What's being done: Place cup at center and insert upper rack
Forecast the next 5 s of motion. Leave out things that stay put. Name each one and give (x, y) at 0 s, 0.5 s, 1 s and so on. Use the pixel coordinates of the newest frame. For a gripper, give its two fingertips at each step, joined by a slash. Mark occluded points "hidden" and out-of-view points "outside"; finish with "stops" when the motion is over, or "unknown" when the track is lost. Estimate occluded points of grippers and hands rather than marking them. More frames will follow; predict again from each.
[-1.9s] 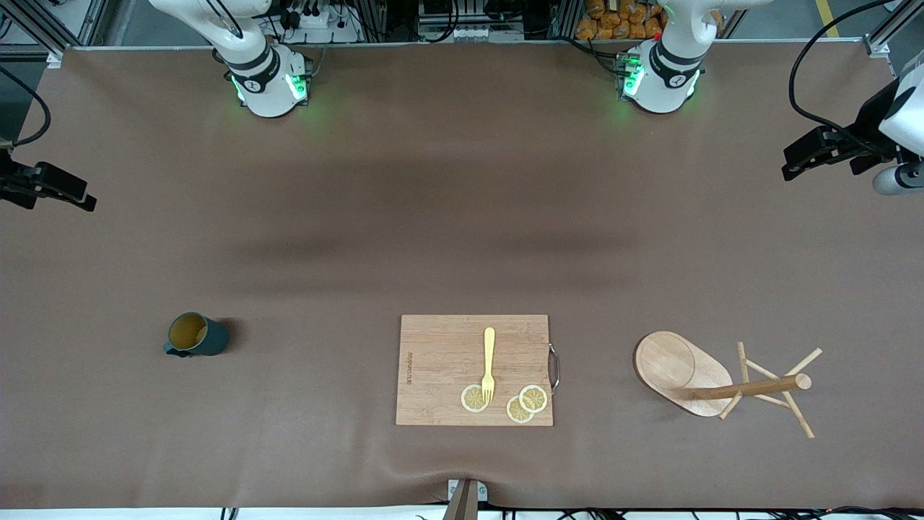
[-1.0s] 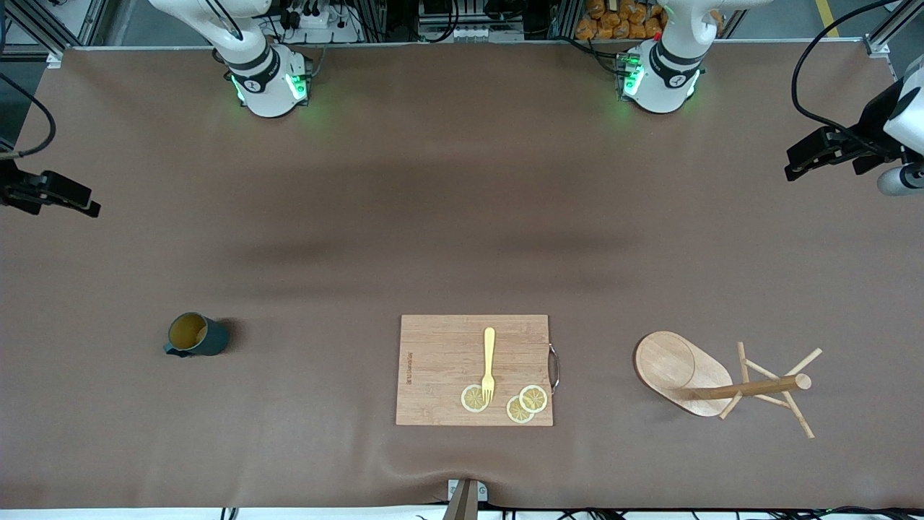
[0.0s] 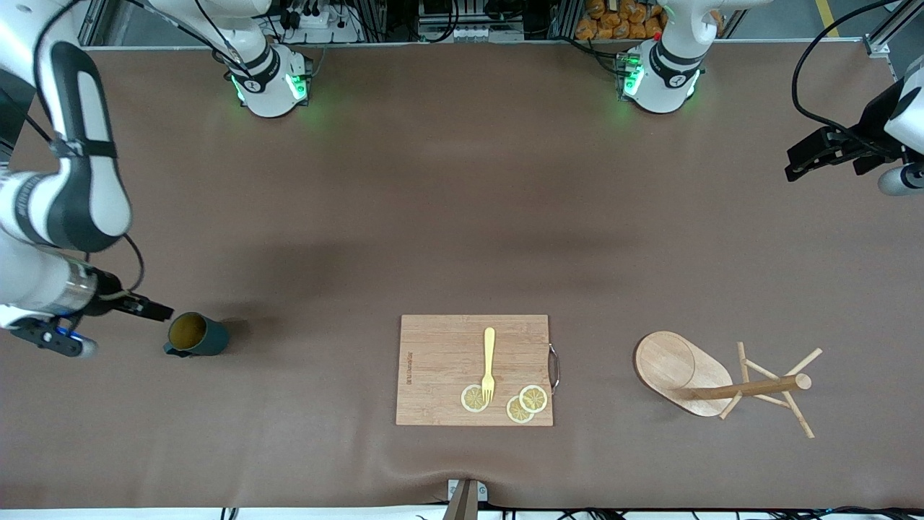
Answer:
dark teal mug: (196, 335) (196, 335) (199, 334) (218, 326) (238, 317) (269, 307) (360, 282) (439, 244) (460, 233) (481, 223) (498, 214)
robot's left gripper: (789, 177)/(852, 170) (788, 177)/(851, 171) (789, 177)/(851, 171) (788, 177)/(851, 171) (789, 177)/(851, 171) (787, 178)/(849, 172) (787, 179)/(849, 172) (785, 181)/(847, 175) (784, 187)/(845, 182) (793, 190)/(855, 187) (793, 193)/(854, 190)
robot's right gripper: (128, 300)/(168, 315) (181, 330)/(218, 344) (193, 330)/(226, 343) (210, 336)/(219, 339) (222, 337)/(223, 338) (285, 309)/(286, 310) (380, 275)/(382, 276) (450, 242)/(451, 242) (498, 223)/(499, 223) (509, 216)/(511, 216) (507, 216)/(517, 220)

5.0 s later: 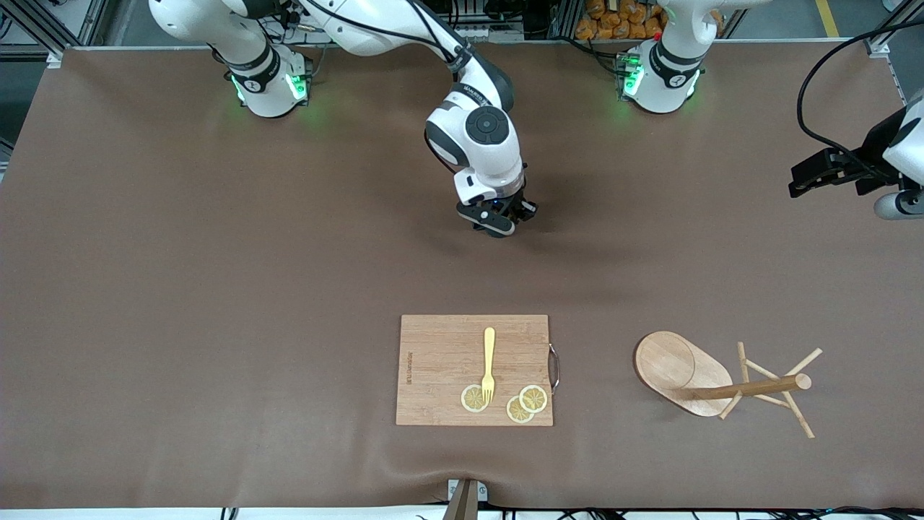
robot's left gripper: (793, 193)/(854, 190) (787, 192)/(848, 191) (763, 191)/(822, 185) (698, 185)/(752, 168) (606, 186)/(655, 159) (529, 193)/(566, 160) (472, 203)/(498, 169) (449, 207)/(470, 177) (451, 219)/(466, 191) (450, 222)/(466, 194) (455, 227)/(470, 199)
robot's right gripper: (507, 216)/(517, 220) (506, 207)/(541, 219) (466, 204)/(506, 219) (375, 236)/(418, 250) (263, 261)/(309, 266) (181, 258)/(227, 261) (137, 248)/(188, 248) (87, 235)/(141, 233) (74, 209)/(128, 209) (82, 209)/(135, 208) (90, 209)/(142, 207)

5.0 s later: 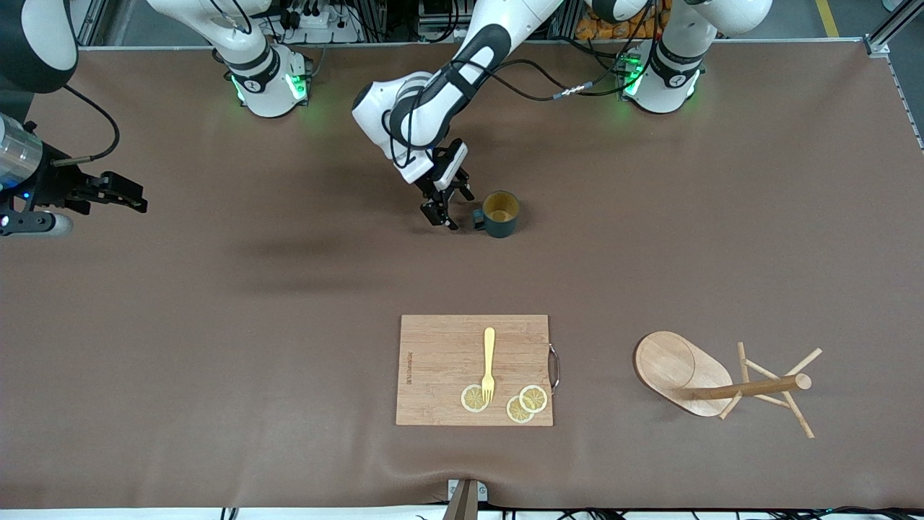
robot's left gripper: (455, 226)/(470, 199) (461, 227)/(475, 199) (465, 228)/(478, 199) (473, 232)/(484, 202) (479, 228)/(487, 204) (484, 225)/(489, 206) (486, 220)/(488, 214) (481, 218)/(484, 211) (474, 214)/(477, 206) (475, 208)/(478, 200) (478, 208)/(481, 200)
robot's right gripper: (89, 209)/(142, 207) (86, 206)/(139, 204) (62, 191)/(118, 189) (49, 183)/(104, 182) (42, 180)/(97, 180) (42, 165)/(99, 165) (30, 161)/(87, 161) (32, 161)/(90, 161) (34, 162)/(92, 161) (31, 161)/(90, 161) (23, 160)/(82, 160)

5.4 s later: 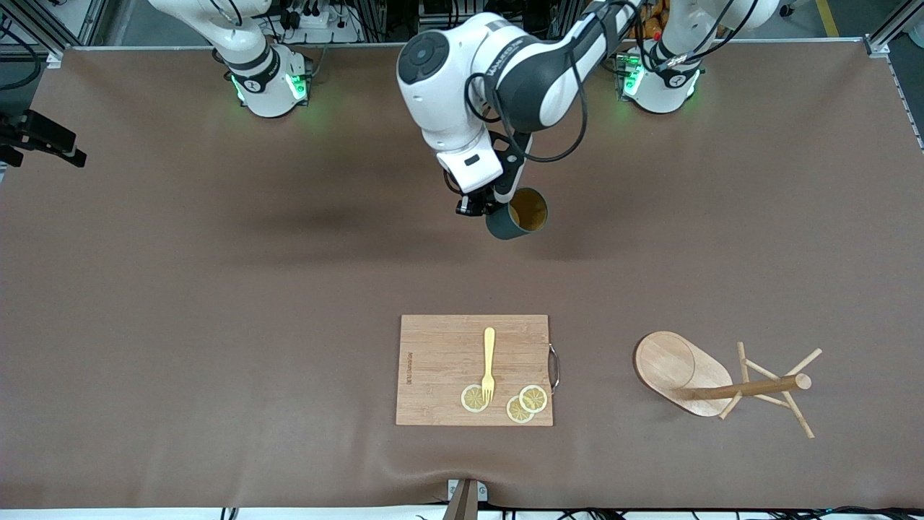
dark teal mug: (515, 214) (519, 219) (513, 226) (511, 235) (520, 245) (529, 245) (553, 251) (577, 257) (607, 263) (634, 277) (667, 291)
robot's left gripper: (484, 211)/(488, 202) (488, 212)/(491, 204) (483, 216)/(487, 209) (485, 221)/(490, 213) (499, 227)/(504, 220) (512, 223)/(517, 217) (549, 228)/(553, 222) (571, 235)/(574, 229) (607, 240)/(608, 235) (632, 256)/(632, 250) (674, 270)/(672, 264)
robot's right gripper: (22, 161)/(82, 161) (23, 163)/(82, 163) (31, 169)/(90, 168) (50, 177)/(109, 174) (48, 177)/(107, 174) (53, 181)/(111, 178) (53, 180)/(111, 177) (51, 180)/(110, 177) (52, 173)/(110, 170) (33, 167)/(93, 166) (31, 167)/(91, 165)

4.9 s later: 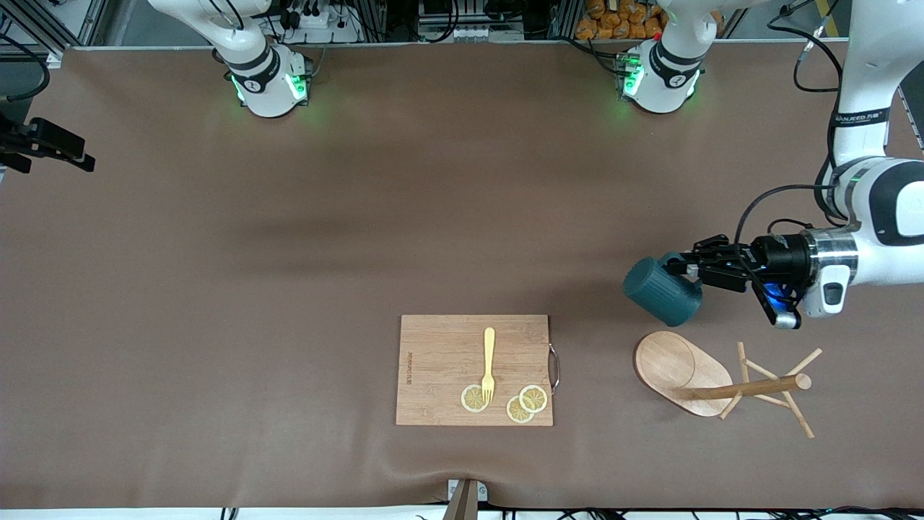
dark teal mug: (663, 290) (687, 292) (705, 304) (724, 315) (729, 326) (732, 337) (733, 345) (735, 349) (737, 351) stops
robot's left gripper: (669, 268)/(667, 262) (700, 269)/(696, 263) (732, 278)/(726, 271) (741, 289)/(733, 283) (746, 305)/(738, 300) (743, 312)/(735, 308) (741, 317)/(733, 314) (739, 322)/(731, 319) (747, 326)/(739, 323) stops

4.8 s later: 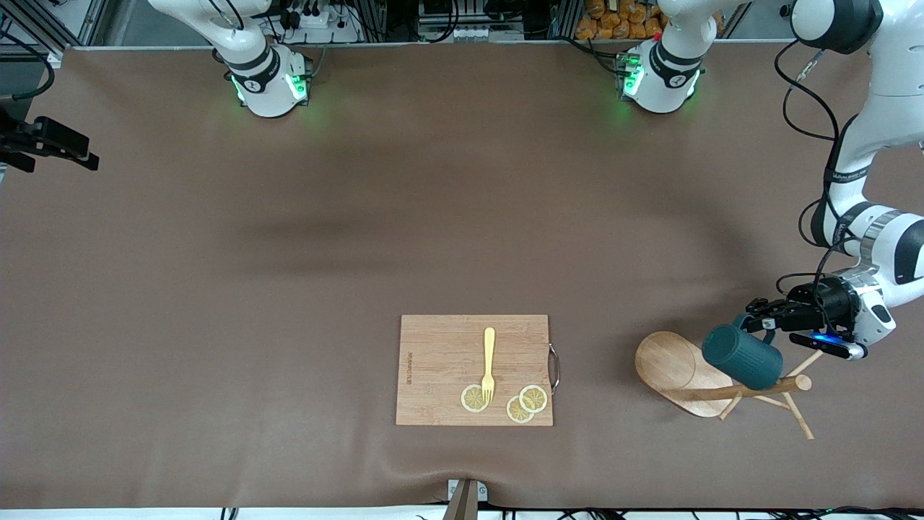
robot's left gripper: (748, 328)/(739, 326) (748, 329)/(739, 327) (749, 330)/(740, 327) (773, 333)/(737, 325) (793, 329)/(751, 320) (810, 314)/(770, 305) (837, 299)/(801, 288) (811, 291)/(796, 282) (761, 283)/(780, 277) (740, 262)/(782, 259) (739, 231)/(796, 232)

